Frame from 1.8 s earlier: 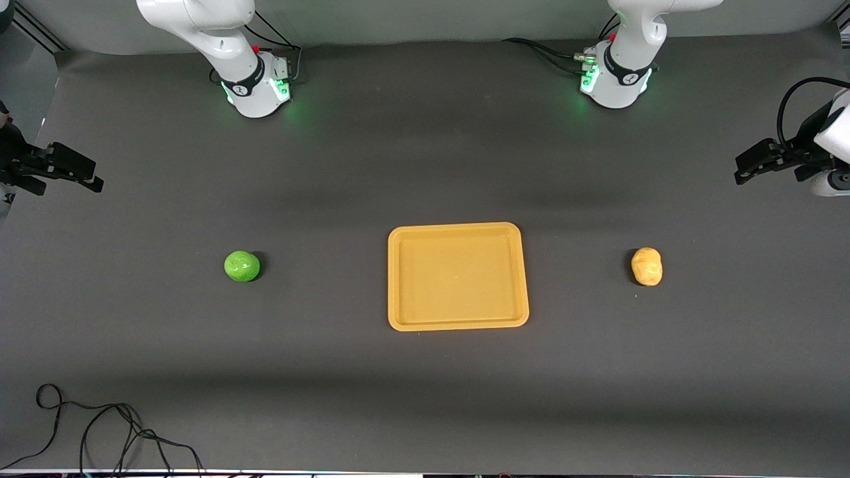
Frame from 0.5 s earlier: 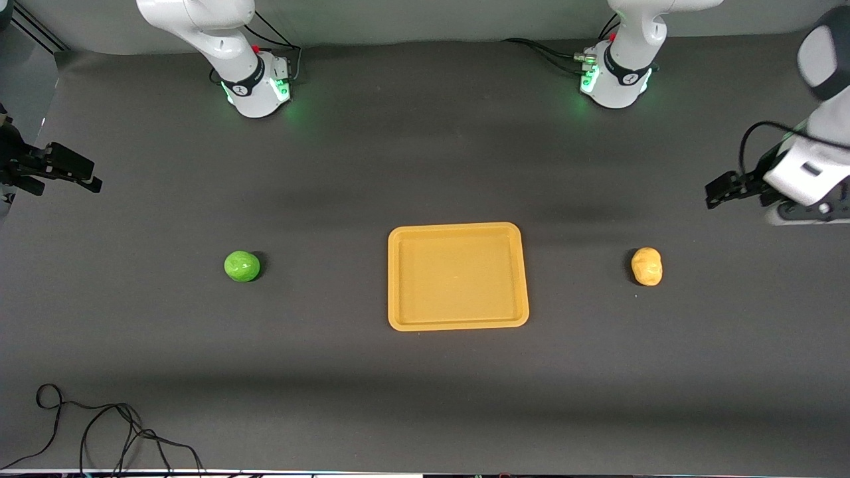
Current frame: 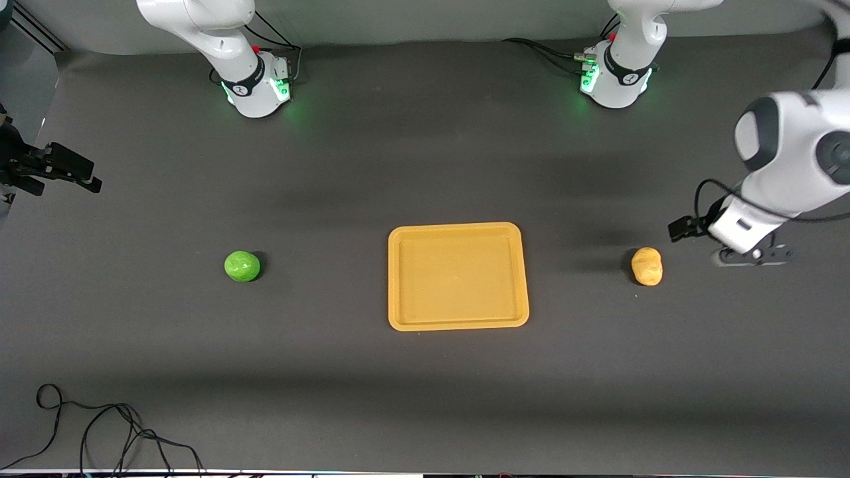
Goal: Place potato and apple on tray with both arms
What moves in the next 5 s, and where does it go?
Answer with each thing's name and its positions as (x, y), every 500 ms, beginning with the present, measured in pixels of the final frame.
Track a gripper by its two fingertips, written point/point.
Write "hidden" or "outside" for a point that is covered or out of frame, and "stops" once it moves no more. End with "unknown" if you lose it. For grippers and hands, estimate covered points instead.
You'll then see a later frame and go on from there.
yellow potato: (647, 266) (647, 266) (648, 267) (652, 269) (659, 260) (611, 239) (552, 231) hidden hidden hidden hidden
robot's left gripper: (675, 238)/(718, 236) (645, 261)/(682, 258) (636, 266)/(671, 263) (638, 270)/(663, 267) (647, 261)/(675, 257) (599, 238)/(630, 231) (505, 238)/(532, 231) (487, 258)/(511, 252) (487, 260)/(511, 255) (488, 261)/(513, 255) (485, 264)/(519, 256)
robot's right gripper: (44, 191)/(98, 188) (45, 191)/(98, 188) (46, 191)/(99, 188) (47, 190)/(100, 188) (45, 192)/(98, 189) (42, 192)/(96, 190) (45, 191)/(98, 189) (47, 193)/(100, 190) (54, 196)/(105, 194) (56, 199)/(108, 196) (81, 215)/(129, 213)

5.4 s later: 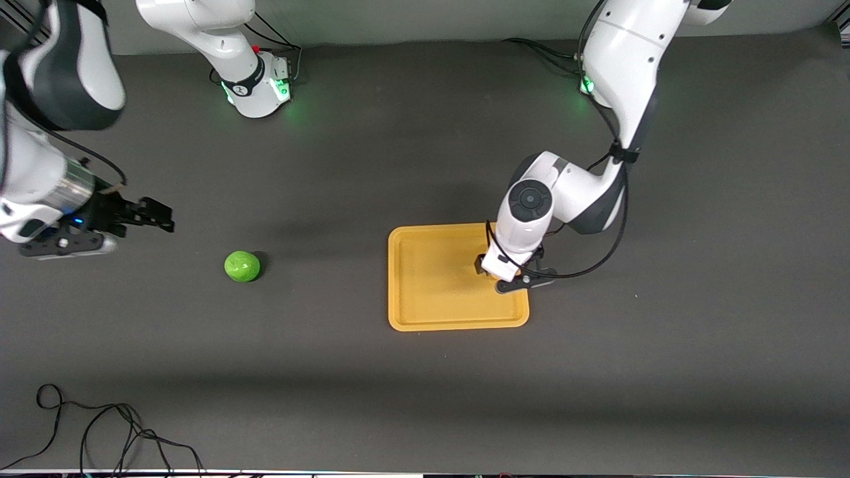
green apple: (242, 266) (242, 266) (242, 266) (242, 266) (241, 266) (240, 267) (265, 270) (366, 273) (434, 275) (448, 275) (446, 274)
robot's left gripper: (489, 270)/(524, 262) (540, 270)/(580, 259) (623, 245)/(670, 236) (703, 209)/(757, 201) (738, 187)/(795, 181) stops
robot's right gripper: (125, 232)/(170, 228) (183, 248)/(222, 243) (208, 262)/(243, 258) (217, 264)/(250, 260) (223, 267)/(256, 262) (225, 268)/(253, 265) (240, 271)/(272, 268) (352, 269)/(384, 272) (428, 274)/(457, 278) stops

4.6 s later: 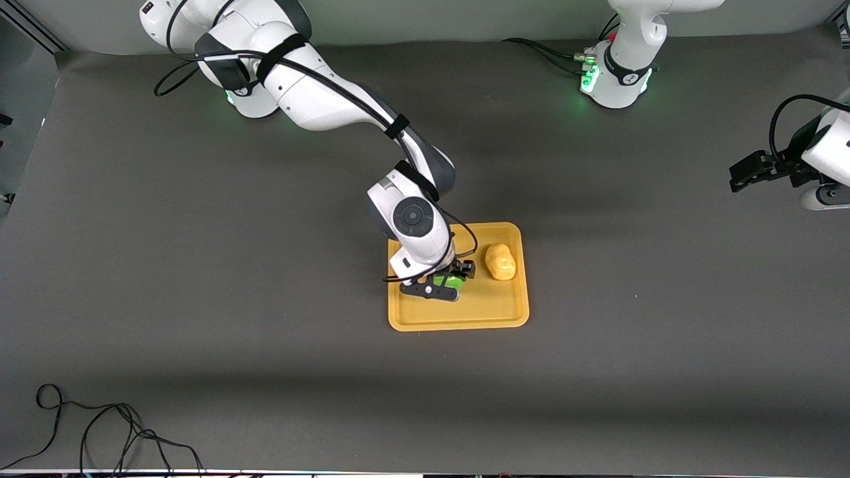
robot's right gripper: (434, 274)/(463, 278) (432, 272)/(461, 276) (427, 270)/(455, 273) (426, 270)/(454, 274) (423, 270)/(457, 274) (410, 271)/(447, 277) (332, 267)/(375, 272) (240, 258)/(287, 260) (116, 219)/(162, 224) (34, 170)/(88, 172) (54, 155)/(104, 156)

